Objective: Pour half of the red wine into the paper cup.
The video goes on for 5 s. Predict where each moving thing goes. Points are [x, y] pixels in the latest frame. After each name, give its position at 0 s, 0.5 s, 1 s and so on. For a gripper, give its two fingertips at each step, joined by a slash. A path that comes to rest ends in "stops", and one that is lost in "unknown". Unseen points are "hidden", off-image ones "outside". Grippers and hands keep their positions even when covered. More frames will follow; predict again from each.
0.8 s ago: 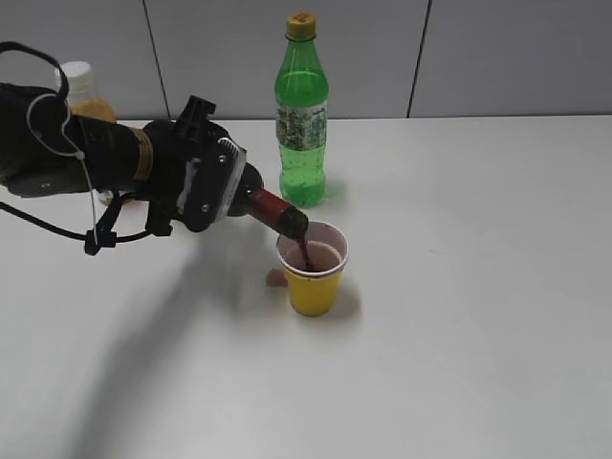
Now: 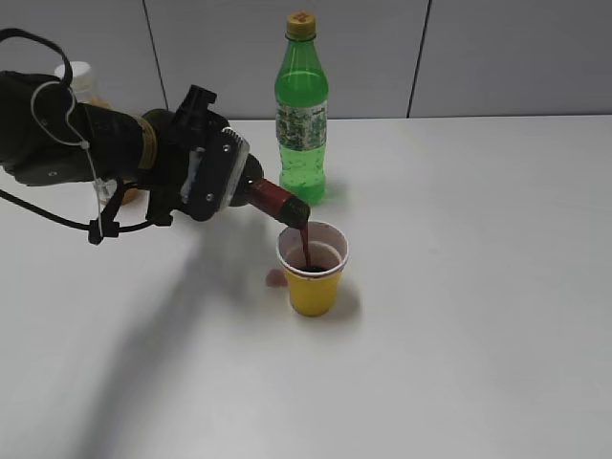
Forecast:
dark red wine bottle: [221, 168] [224, 165] [225, 163] [236, 159] [247, 155] [258, 151] [238, 141] [216, 131] [195, 121] [192, 127] [190, 133]
robot's left gripper: [239, 143]/[221, 186] [241, 140]/[224, 182] [242, 136]/[224, 179] [253, 124]/[239, 169] [257, 119]/[249, 166] [272, 126]/[276, 177] [222, 108]/[249, 140] [204, 101]/[236, 118] [196, 111]/[229, 130] [191, 124]/[225, 141] [189, 128]/[223, 143]

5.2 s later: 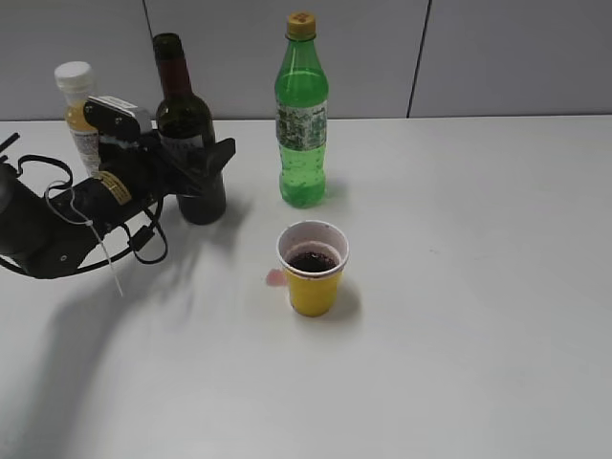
robot's left gripper: [188, 128]/[222, 143] [188, 128]/[222, 143] [186, 113]/[226, 131] [167, 120]/[208, 138] [133, 143]/[178, 165] [14, 156]/[76, 178] outside outside outside outside outside

